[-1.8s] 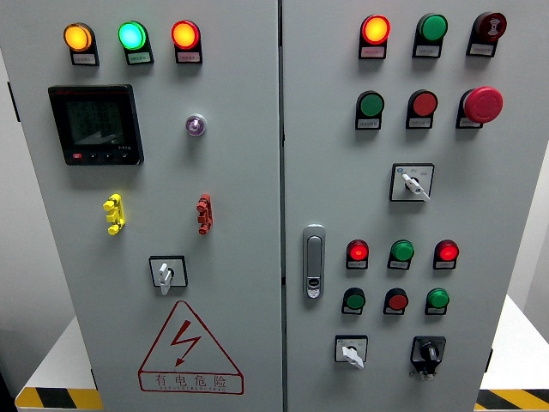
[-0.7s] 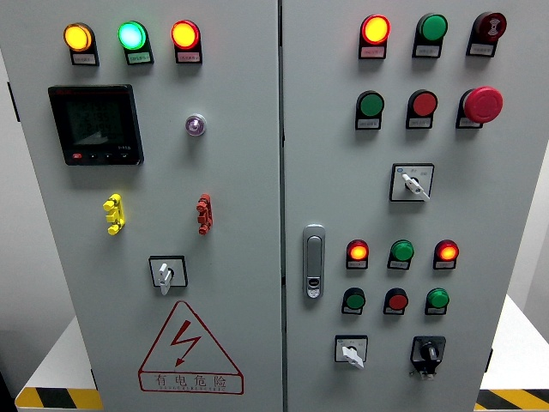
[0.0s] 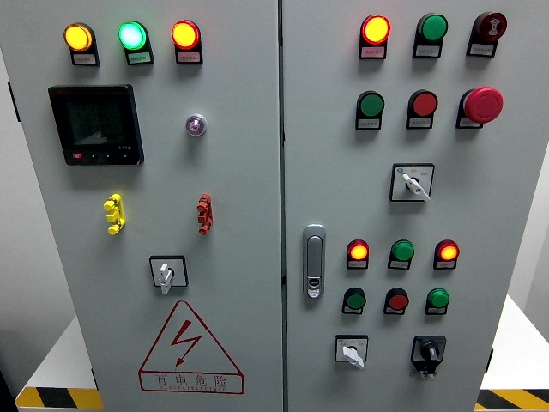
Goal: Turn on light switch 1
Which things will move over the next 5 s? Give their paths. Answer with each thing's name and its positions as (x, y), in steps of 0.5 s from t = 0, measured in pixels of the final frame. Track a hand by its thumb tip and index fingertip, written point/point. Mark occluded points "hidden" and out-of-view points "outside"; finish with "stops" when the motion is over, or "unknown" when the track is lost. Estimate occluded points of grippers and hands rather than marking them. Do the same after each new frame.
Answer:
grey robot hand: outside outside outside outside (144, 392)/(158, 379) (155, 360)/(158, 348) (163, 328)/(158, 319) (161, 306)/(158, 300) (163, 293)/(159, 290) (162, 283)/(160, 284) (162, 282)/(160, 287)

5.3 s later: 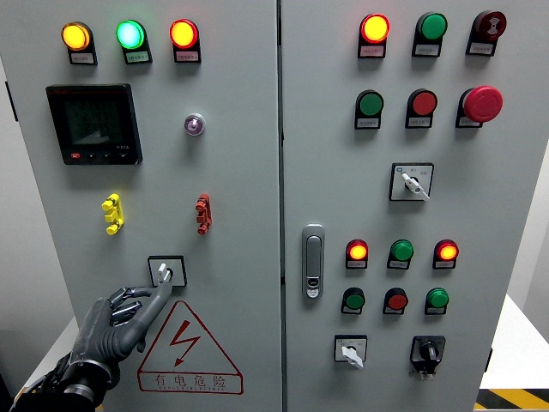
grey robot hand: (166, 284)/(160, 293) (171, 278)/(161, 287) (174, 276)/(161, 287) (173, 273)/(161, 283) (175, 270)/(161, 282) (176, 270)/(162, 281) (174, 269)/(162, 281) (173, 269)/(162, 282) stops

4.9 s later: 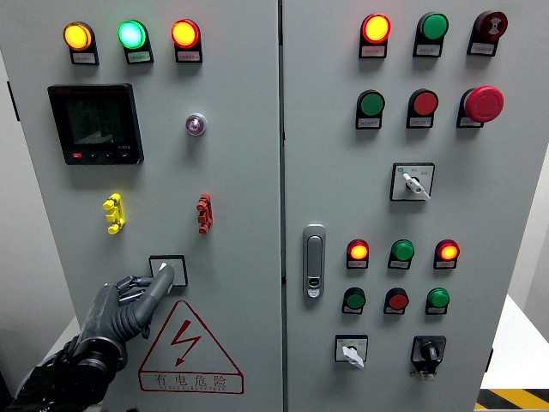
grey robot hand: (169, 268)/(162, 282) (169, 268)/(162, 282) (168, 268)/(162, 282) (164, 268)/(160, 282) (162, 267)/(159, 281) (166, 266)/(160, 280) (177, 270)/(159, 283) (173, 282)/(157, 295) (174, 297)/(159, 310) (152, 367)/(142, 376) outside

